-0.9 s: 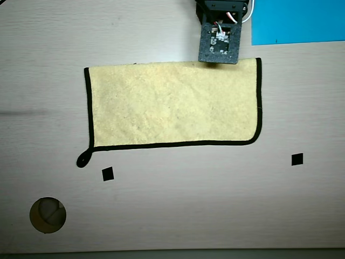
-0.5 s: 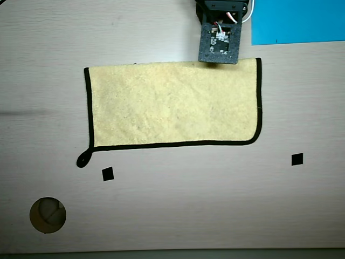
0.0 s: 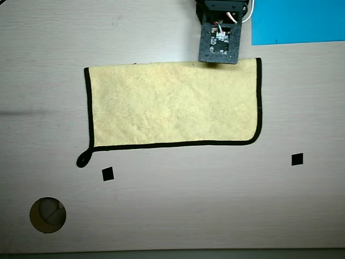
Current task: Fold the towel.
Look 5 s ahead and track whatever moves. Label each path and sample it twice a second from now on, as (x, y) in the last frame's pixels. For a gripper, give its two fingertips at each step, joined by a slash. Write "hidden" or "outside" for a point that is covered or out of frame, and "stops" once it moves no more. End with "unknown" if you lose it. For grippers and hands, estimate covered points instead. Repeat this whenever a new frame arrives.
yellow towel with black trim: (174, 104) (174, 104) (174, 104) (174, 104) (174, 104) (174, 104) (174, 104) (175, 105) (175, 106) (176, 107) (189, 108)
black robot gripper: (217, 53)/(217, 56) (217, 53)/(217, 56) (216, 54)/(216, 57) (174, 54)/(174, 53) (132, 68)/(137, 58) (111, 82)/(118, 69) (107, 91)/(112, 78) (113, 94)/(115, 87) (117, 89)/(117, 87) (122, 92)/(121, 90) (155, 91)/(153, 89)

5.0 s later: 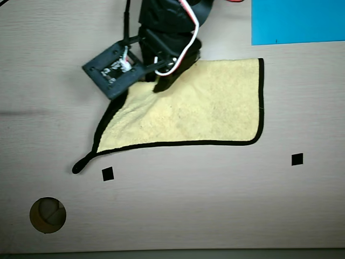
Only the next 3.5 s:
yellow towel with black trim: (189, 108) (204, 108) (211, 109) (222, 106) (226, 104) stops
black robot gripper: (155, 91)/(153, 89) (196, 90)/(194, 88) (231, 85)/(229, 85) (242, 82)/(241, 83) (242, 76)/(239, 80) (237, 65)/(232, 74) (219, 62)/(214, 65) (199, 64)/(194, 63)

